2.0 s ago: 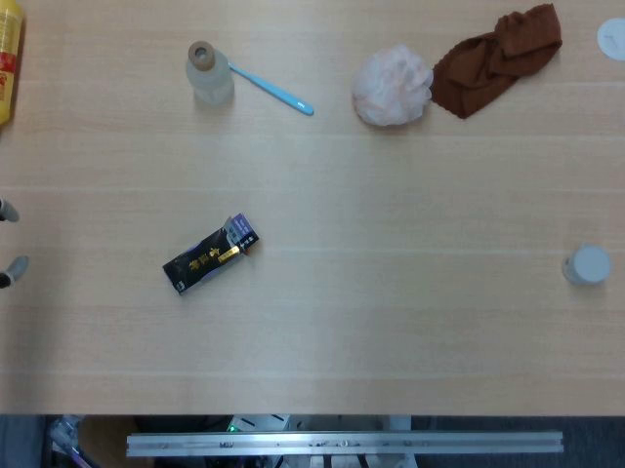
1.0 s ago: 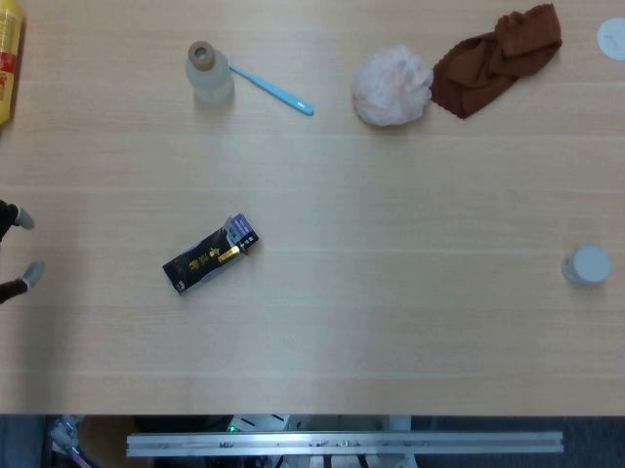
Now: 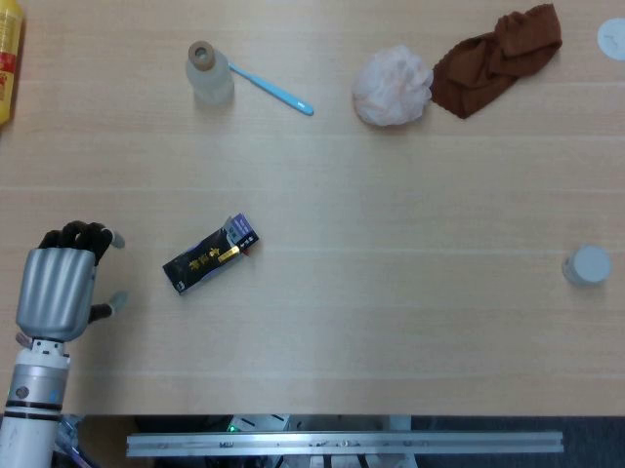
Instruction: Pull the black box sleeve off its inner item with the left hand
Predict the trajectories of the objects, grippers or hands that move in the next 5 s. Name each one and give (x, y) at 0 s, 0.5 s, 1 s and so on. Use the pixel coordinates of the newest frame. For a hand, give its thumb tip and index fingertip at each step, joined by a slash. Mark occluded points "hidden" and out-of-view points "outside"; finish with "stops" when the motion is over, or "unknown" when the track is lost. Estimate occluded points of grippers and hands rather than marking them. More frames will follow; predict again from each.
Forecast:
left robot hand: (125, 293)/(123, 246) (149, 303)/(149, 252) (164, 306)/(159, 254) (173, 307)/(167, 255) (177, 308)/(172, 256) (186, 304)/(183, 253) (188, 298)/(186, 247) (179, 289)/(178, 238) (171, 281)/(172, 232) stops

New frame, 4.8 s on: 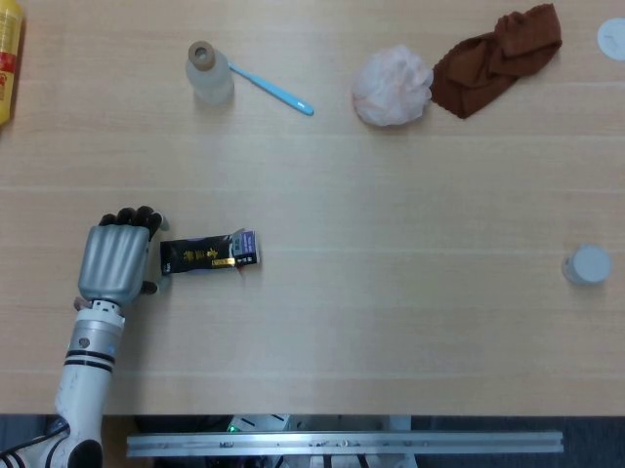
black cardboard box sleeve: (209, 253) (209, 253) (209, 253) (211, 254) (213, 251) (202, 243) (189, 235) (184, 231) (179, 221) (177, 211) (166, 211)
small black bottle with red cap: (211, 253) (211, 253) hidden hidden hidden hidden hidden hidden (200, 216) (225, 208) (226, 209)
left robot hand: (168, 278)/(167, 228) (172, 278)/(173, 232) (170, 279)/(168, 239) (171, 279)/(167, 241) (172, 276)/(170, 237) (165, 271)/(164, 233) (156, 265)/(156, 229) (153, 261)/(156, 224) (147, 252)/(155, 214) (138, 244)/(143, 202) (136, 240)/(143, 186)

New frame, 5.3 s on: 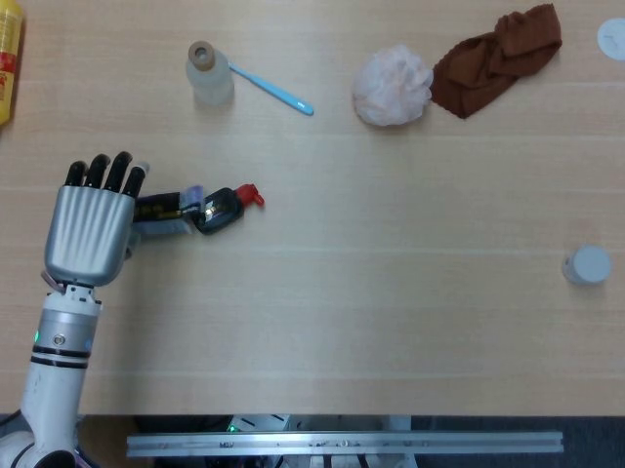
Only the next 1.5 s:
black cardboard box sleeve: (151, 214) (133, 211) stops
left robot hand: (134, 238)/(146, 167) (121, 221)/(122, 155) (94, 211)/(89, 154) (69, 213)/(65, 156)

